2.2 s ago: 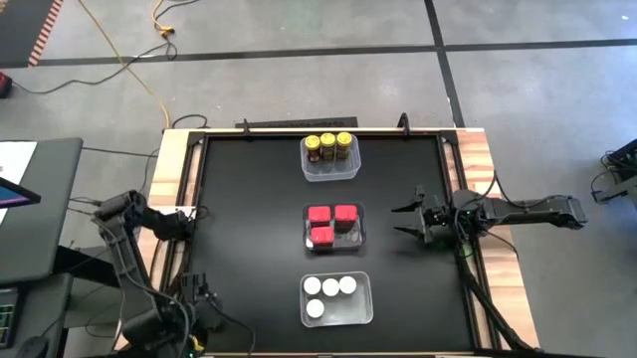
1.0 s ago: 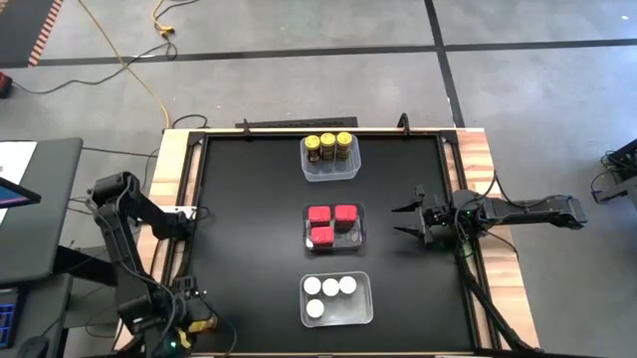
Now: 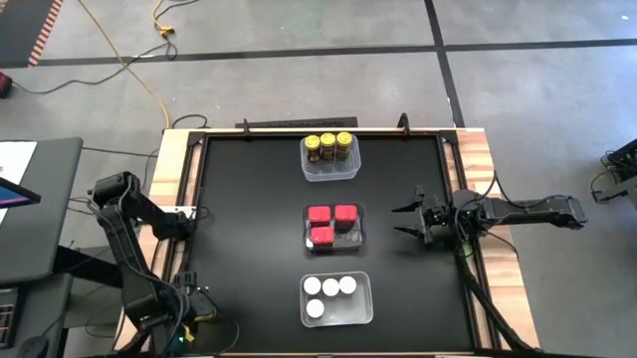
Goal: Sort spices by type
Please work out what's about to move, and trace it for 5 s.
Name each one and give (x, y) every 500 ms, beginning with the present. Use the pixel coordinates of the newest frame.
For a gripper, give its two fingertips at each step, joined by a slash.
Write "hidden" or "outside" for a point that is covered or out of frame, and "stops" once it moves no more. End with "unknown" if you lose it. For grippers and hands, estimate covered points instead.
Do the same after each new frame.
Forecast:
yellow-lidded spice jar: (207, 320) (219, 304) (249, 254) (282, 193) (308, 158) (318, 159) (314, 159) (314, 163) stops
robot's left gripper: (198, 306)/(197, 324) (208, 295)/(211, 311) (238, 240)/(248, 251) (266, 157)/(277, 166) (310, 146)/(320, 156) (319, 147)/(330, 155) (311, 149)/(321, 157) (311, 154)/(322, 162) (313, 156)/(324, 163) stops

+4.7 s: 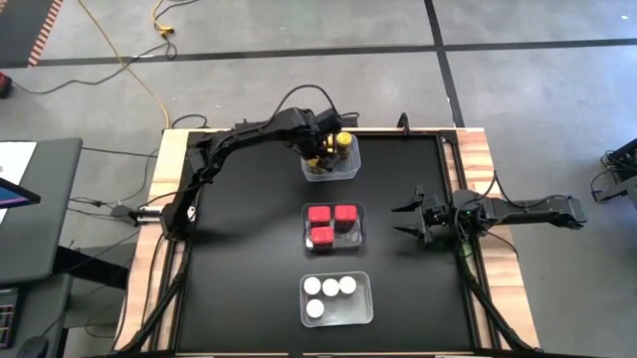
robot's left gripper: (314, 157)/(325, 164) (314, 158)/(326, 165) (317, 161)/(328, 168) (313, 162)/(325, 168) (312, 161)/(323, 167) (315, 159)/(326, 166) (314, 159)/(325, 165) (312, 157)/(326, 165) (311, 157)/(325, 165) (306, 137)/(317, 150) (318, 173)/(320, 191)

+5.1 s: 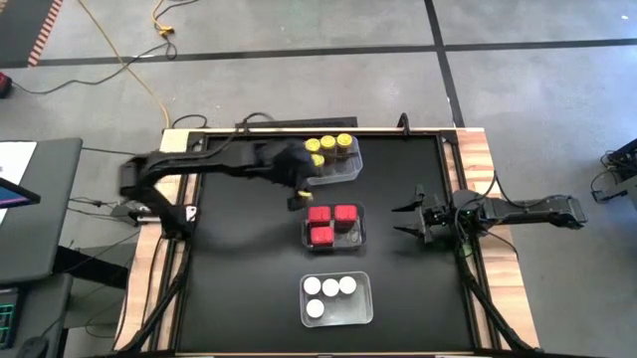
robot's left gripper: (313, 175)/(315, 193) (277, 198)/(278, 217) (257, 212)/(255, 231) (253, 207)/(252, 226) stops

